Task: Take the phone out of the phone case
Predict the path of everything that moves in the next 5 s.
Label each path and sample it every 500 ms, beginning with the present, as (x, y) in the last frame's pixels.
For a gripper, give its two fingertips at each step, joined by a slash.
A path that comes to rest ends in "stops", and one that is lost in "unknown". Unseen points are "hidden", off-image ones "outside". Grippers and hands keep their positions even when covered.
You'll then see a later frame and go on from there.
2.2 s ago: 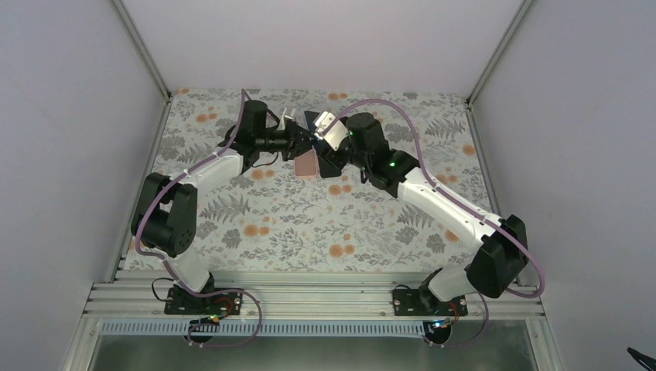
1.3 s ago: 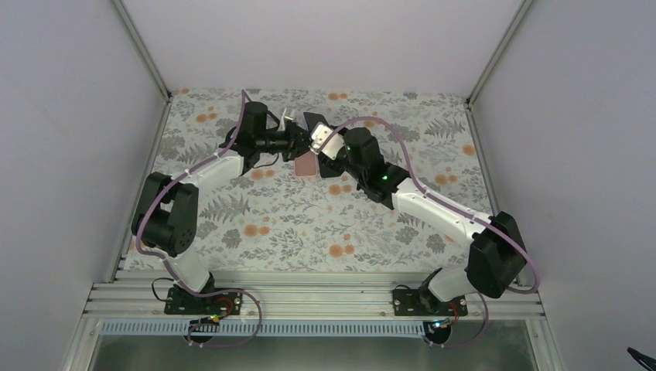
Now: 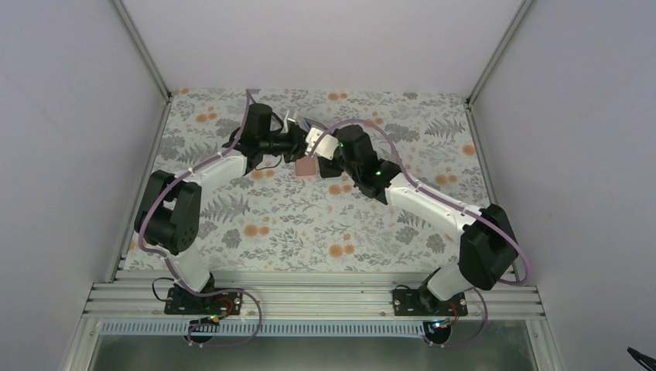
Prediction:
lavender phone case: (314, 138) (315, 139) (311, 141) (284, 131) (271, 149) (270, 157) (275, 156) stops
blue phone with black screen: (318, 134) (322, 117) (342, 100) (350, 101) (350, 101) (350, 102) (350, 102) (349, 102) (347, 102) (345, 102) (335, 102)
robot's left gripper: (322, 146)/(323, 144) (318, 151)/(320, 149) (311, 153)/(313, 152) (281, 144)/(283, 143) (267, 163)/(269, 162) (267, 168)/(269, 167) (272, 169)/(274, 168) (268, 167)/(279, 163) (255, 136)/(271, 131) (280, 88)/(287, 83) (309, 99)/(312, 93)
robot's right gripper: (327, 136)/(328, 134) (331, 120)/(332, 118) (351, 108)/(352, 106) (360, 109)/(362, 108) (358, 111)/(360, 109) (360, 110)/(362, 109) (360, 111)/(361, 110) (360, 112)/(362, 111) (358, 108)/(359, 107) (345, 111)/(346, 110) (336, 117)/(337, 116)

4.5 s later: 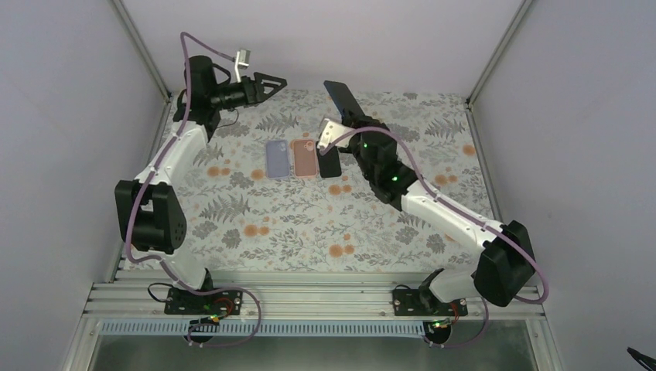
blue phone with black screen: (345, 102) (335, 101) (332, 106) (332, 112) (316, 106) (314, 109) (329, 115) (347, 116) (363, 125) (365, 147) (362, 153)
robot's left gripper: (279, 88)/(286, 83) (309, 99)/(312, 93) (318, 104)/(320, 100) (321, 108)/(322, 106) (305, 99)/(305, 98) (303, 104)/(303, 104) (318, 108)/(318, 109) (320, 109)/(320, 114) (297, 103)/(306, 110) (287, 101)/(299, 109) (287, 101)/(298, 109)
robot's right gripper: (345, 111)/(346, 109) (336, 117)/(337, 116) (331, 123)/(332, 122) (332, 133)/(333, 129) (321, 142)/(334, 110) (332, 128)/(351, 97) (335, 127)/(342, 119) (343, 123)/(343, 123) (369, 133)/(370, 133) (369, 153)/(369, 154) (365, 156)/(366, 158)

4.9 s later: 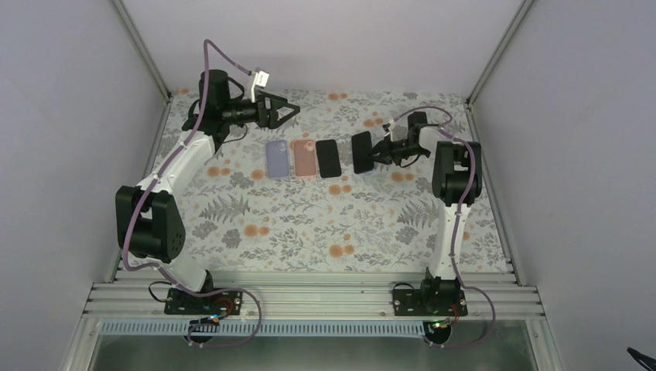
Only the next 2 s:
robot's left gripper: (287, 101)/(299, 109) (283, 102)/(296, 108) (278, 100)/(291, 105) (261, 96)/(279, 98) (227, 67)/(253, 74)
robot's right gripper: (366, 156)/(367, 157) (360, 152)/(366, 160) (354, 152)/(368, 163) (358, 147)/(374, 156) (373, 110)/(392, 111)

